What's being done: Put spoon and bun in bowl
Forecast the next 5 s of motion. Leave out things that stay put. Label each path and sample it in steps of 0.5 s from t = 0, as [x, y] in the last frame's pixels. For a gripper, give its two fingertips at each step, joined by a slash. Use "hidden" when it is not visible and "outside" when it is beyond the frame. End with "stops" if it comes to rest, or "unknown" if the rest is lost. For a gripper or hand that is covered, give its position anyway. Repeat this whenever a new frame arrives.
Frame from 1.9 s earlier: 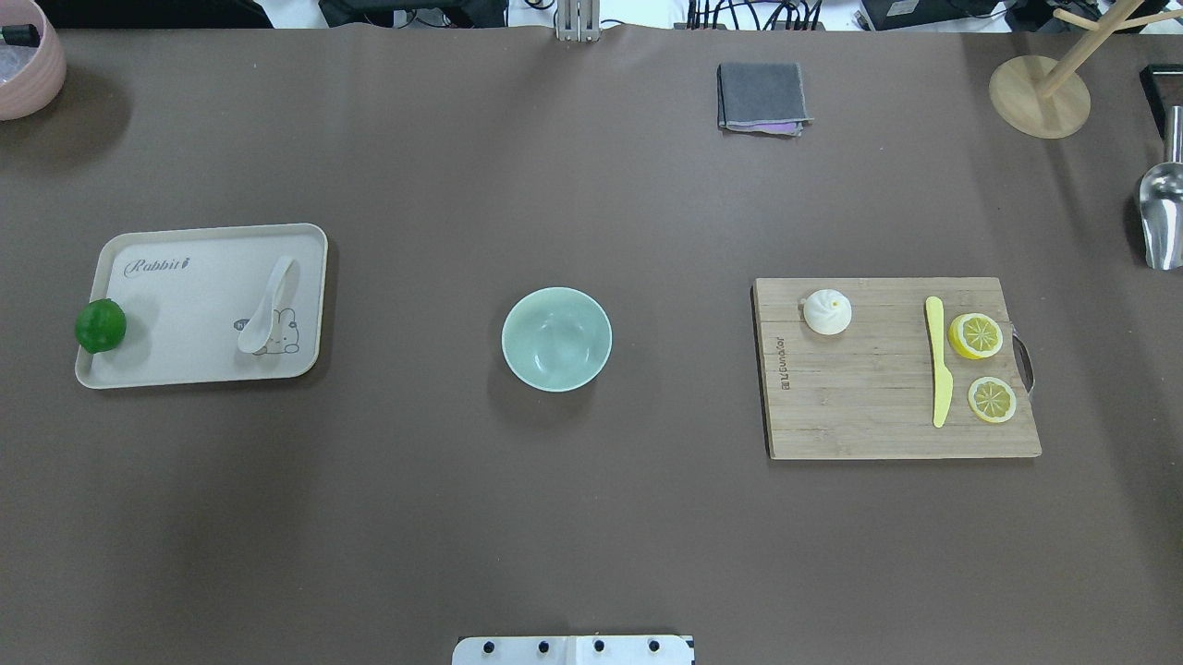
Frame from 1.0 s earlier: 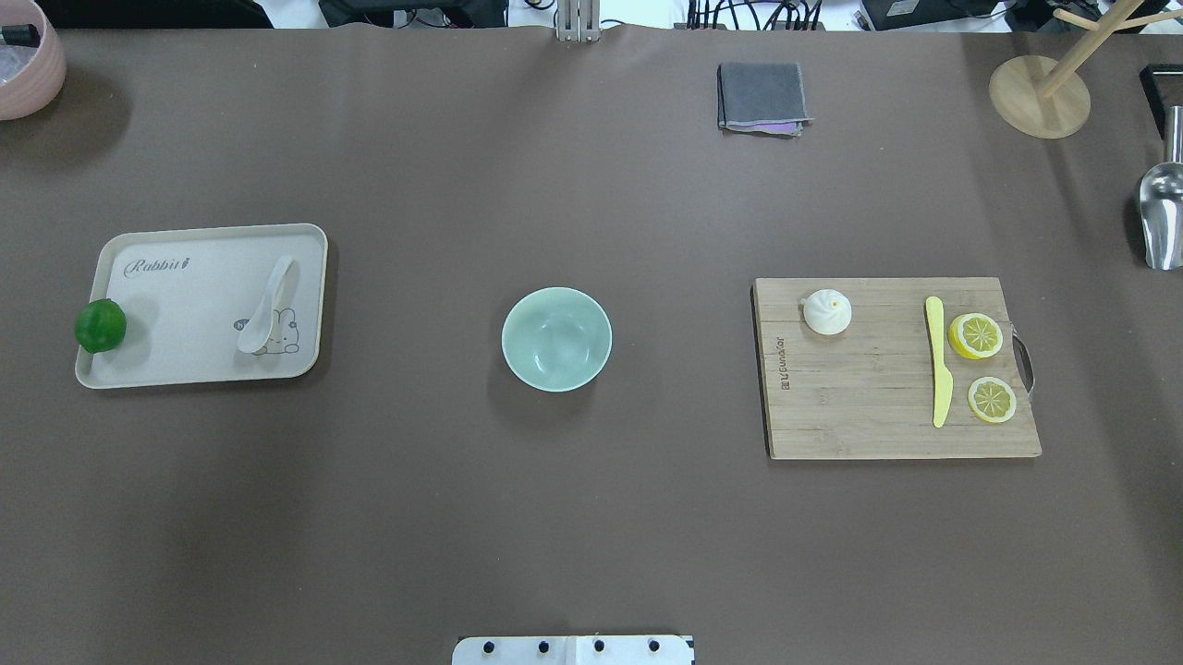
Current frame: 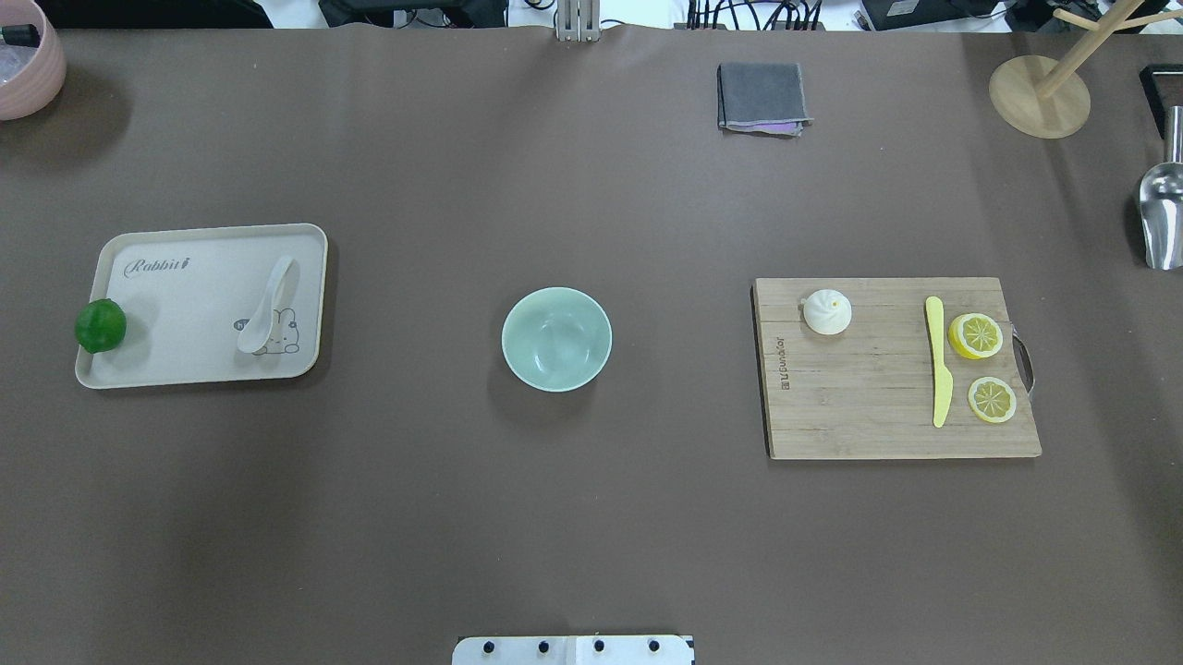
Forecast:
white steamed bun: [826, 310] [826, 310] [826, 310] [826, 310] [826, 310] [826, 310] [826, 310] [793, 300] [738, 289] [632, 302] [563, 328]
robot's left gripper: outside outside outside outside outside/[20, 203] [70, 208]/[143, 214] [89, 212]/[162, 218] [90, 211]/[163, 218] [90, 212]/[162, 218] [90, 213]/[162, 219] [99, 218]/[171, 223]
robot's right gripper: outside outside outside [1164, 266]/outside [923, 257]/[986, 260] [821, 274]/[878, 275] [808, 304]/[856, 302] [815, 314]/[829, 313] [724, 281]/[732, 281] [593, 309]/[600, 310] [552, 315]/[581, 320]

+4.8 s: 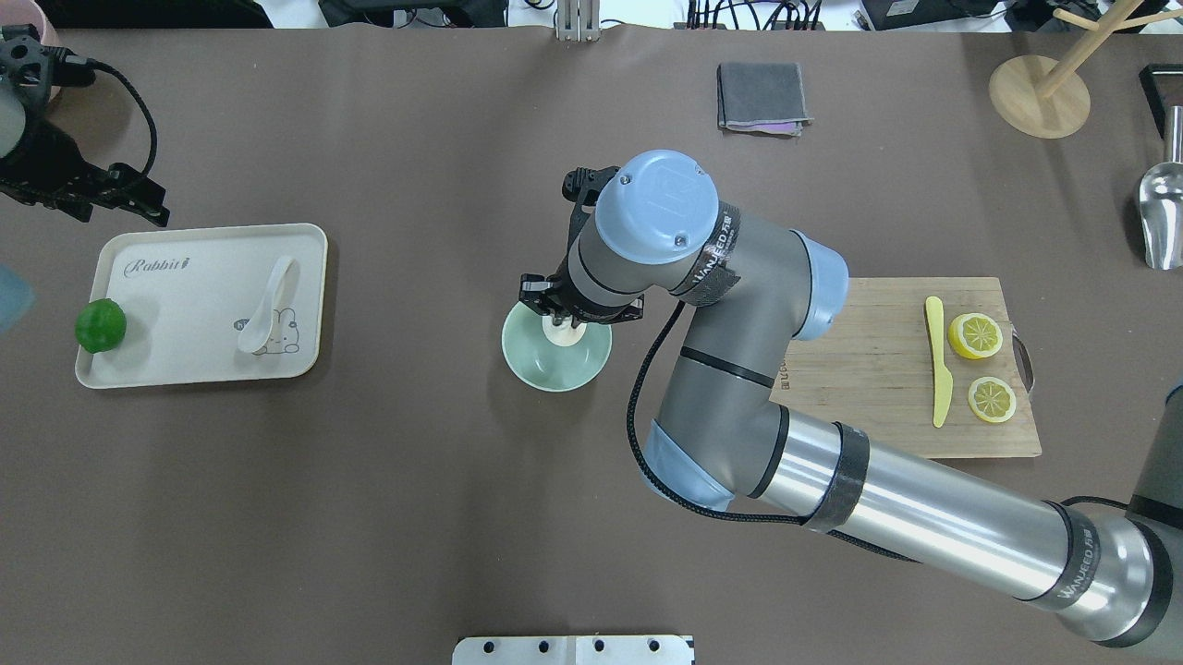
white ceramic spoon: [264, 308] [264, 308] [264, 308] [264, 308] [264, 310] [272, 310] [324, 305] [467, 304] [543, 334] [535, 332] [530, 331]
robot's left gripper: [90, 214]/[163, 220] [160, 247]/[228, 249] [231, 284]/[289, 289] [250, 289]/[288, 297] [259, 291]/[291, 298] [266, 292]/[289, 298] [326, 276]/[331, 277] [469, 273]/[474, 273] [540, 301]/[545, 301] [519, 294]/[544, 295] [343, 228]/[411, 241]
robot's right gripper: [563, 317]/[573, 318] [553, 305]/[616, 315] [651, 298]/[722, 306] [681, 302]/[752, 309] [693, 300]/[764, 307] [698, 296]/[769, 304] [725, 279]/[796, 289] [795, 268]/[865, 276] [838, 263]/[908, 269] [857, 268]/[927, 274] [925, 251]/[996, 256]

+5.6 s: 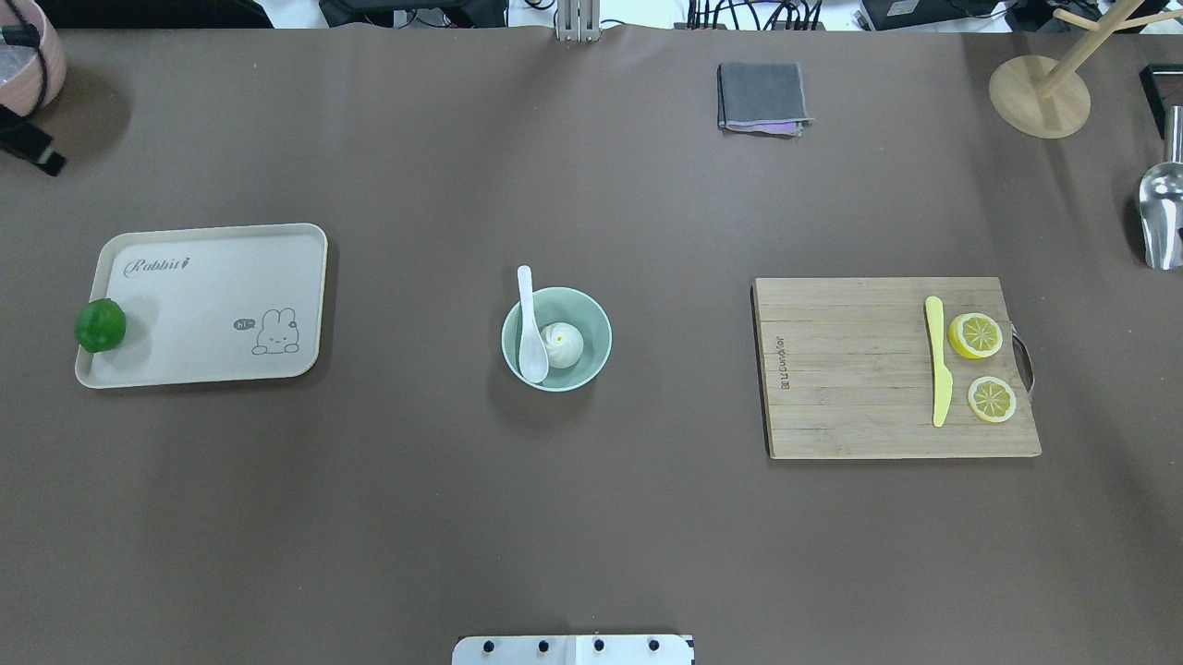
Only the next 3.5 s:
robot's left gripper: outside/[55, 171] outside outside outside outside outside stops

